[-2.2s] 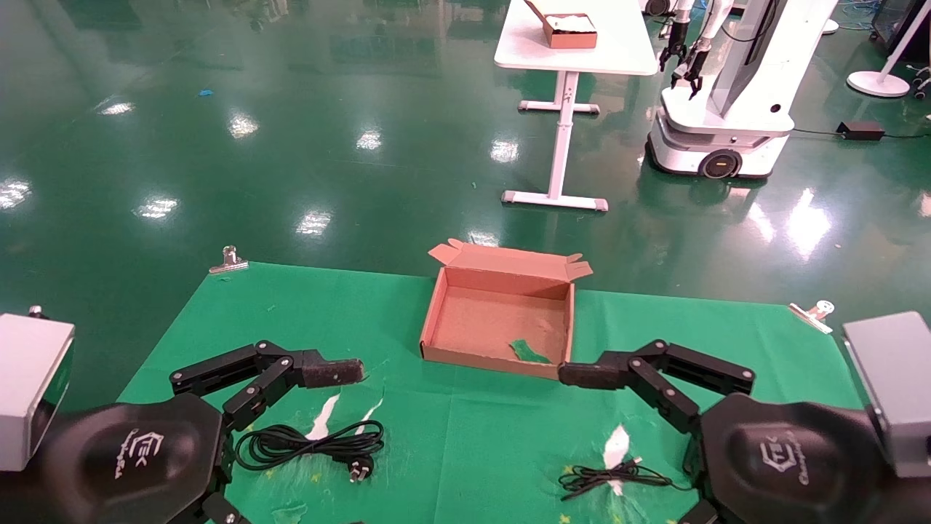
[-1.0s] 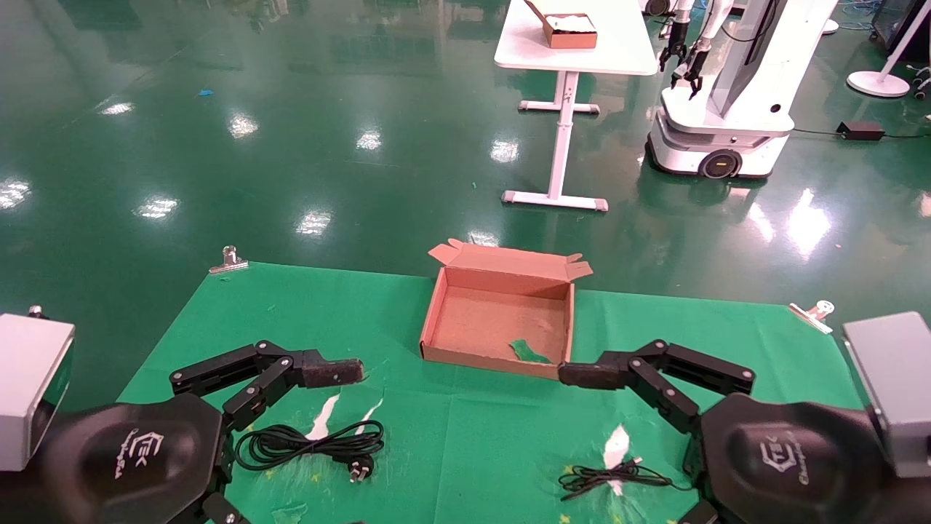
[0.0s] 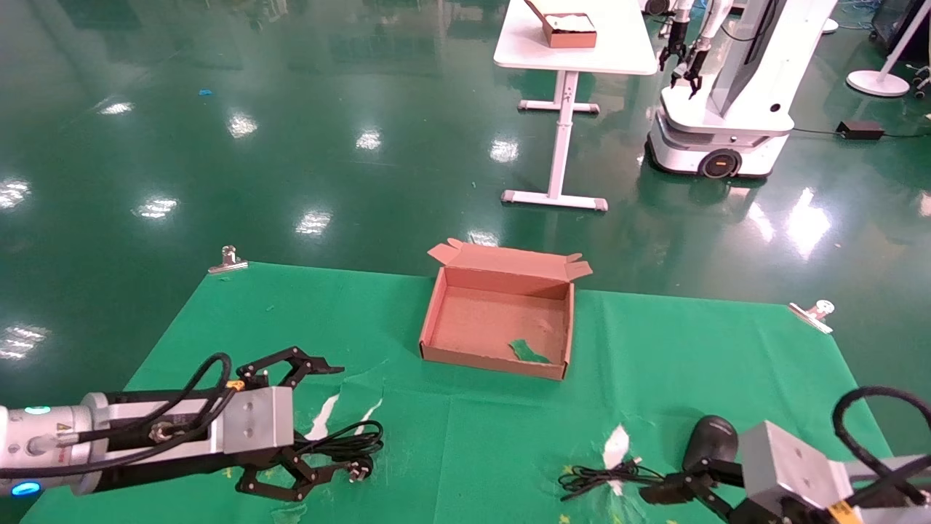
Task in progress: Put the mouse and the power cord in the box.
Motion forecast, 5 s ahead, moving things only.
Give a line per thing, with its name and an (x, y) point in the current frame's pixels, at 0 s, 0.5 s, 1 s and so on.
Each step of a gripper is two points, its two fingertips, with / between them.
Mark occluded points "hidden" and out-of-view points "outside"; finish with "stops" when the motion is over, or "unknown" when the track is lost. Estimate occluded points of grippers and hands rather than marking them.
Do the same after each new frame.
robot's left gripper: (344, 483)/(344, 407) (313, 476)/(317, 411) (307, 464)/(311, 406) (310, 460)/(313, 403) (311, 459)/(314, 403) (309, 450)/(311, 395) (309, 444)/(310, 389) (307, 451)/(310, 395) stops
robot's right gripper: outside/(640, 492) outside/(649, 491) outside/(659, 495) outside/(662, 506) outside outside/(669, 516) outside/(669, 519) outside outside/(670, 494) (622, 474)/(616, 416) (595, 464)/(595, 408)

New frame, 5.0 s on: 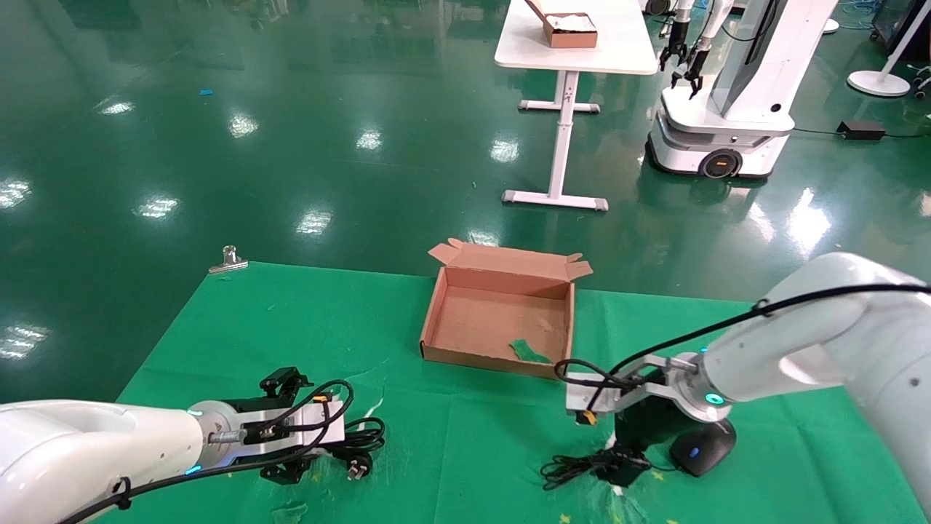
black coiled power cord: (314, 447) (314, 447) (314, 447) (315, 446) (316, 442) (316, 434) (319, 426) (407, 375) (521, 321) (514, 322) (498, 340)
black wired mouse: (659, 454) (659, 454) (659, 454) (659, 454) (659, 454) (659, 452) (659, 451) (683, 407) (683, 375) (664, 344) (626, 309)
robot's left gripper: (307, 453)/(310, 398) (307, 453)/(310, 398) (307, 453)/(310, 398) (307, 452)/(310, 399) (310, 445)/(312, 406) (312, 432)/(313, 417) (315, 423)/(315, 417) (403, 372)/(402, 366) (498, 316)/(497, 311) (502, 314)/(502, 308) (434, 291)/(429, 274)
robot's right gripper: (595, 464)/(595, 408) (590, 476)/(590, 420) (589, 474)/(592, 419) (589, 473)/(592, 420) (587, 467)/(590, 426) (586, 456)/(587, 439) (592, 435)/(593, 430) (631, 364)/(632, 360) (655, 323)/(655, 319) (649, 298)/(650, 294) (600, 234)/(600, 229)

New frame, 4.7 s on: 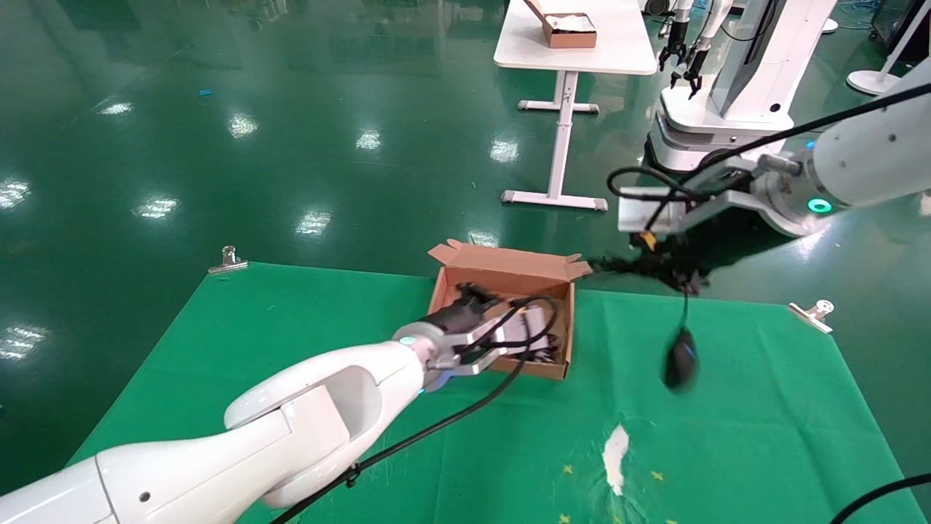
black wired mouse: (666, 322) (600, 301) (501, 281) (503, 303) (510, 313) stops
robot's left gripper: (489, 314)/(488, 305) (386, 273)/(376, 250) (348, 275)/(328, 234) (349, 278)/(326, 231) (348, 278)/(325, 231) (349, 278)/(326, 231) (349, 278)/(326, 231) (348, 282)/(324, 236) (345, 349)/(317, 307) (373, 415)/(344, 373) (402, 448)/(377, 392)
robot's right gripper: (636, 267)/(636, 262) (563, 230)/(563, 225) (471, 248)/(470, 244) (485, 304)/(486, 300) (507, 302)/(508, 295) (500, 312)/(504, 291) (479, 351)/(493, 309) (469, 368)/(495, 315) (491, 382)/(519, 316) (545, 456)/(561, 351) (568, 501)/(575, 376)

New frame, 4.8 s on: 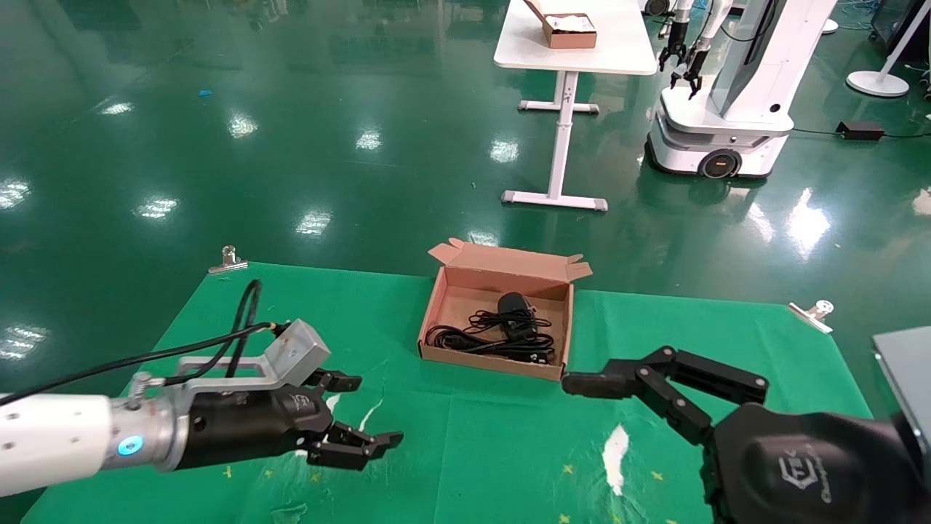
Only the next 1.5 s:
robot's left gripper: (394, 438)/(366, 390) (398, 466)/(380, 388) outside/(343, 393) outside/(347, 392)

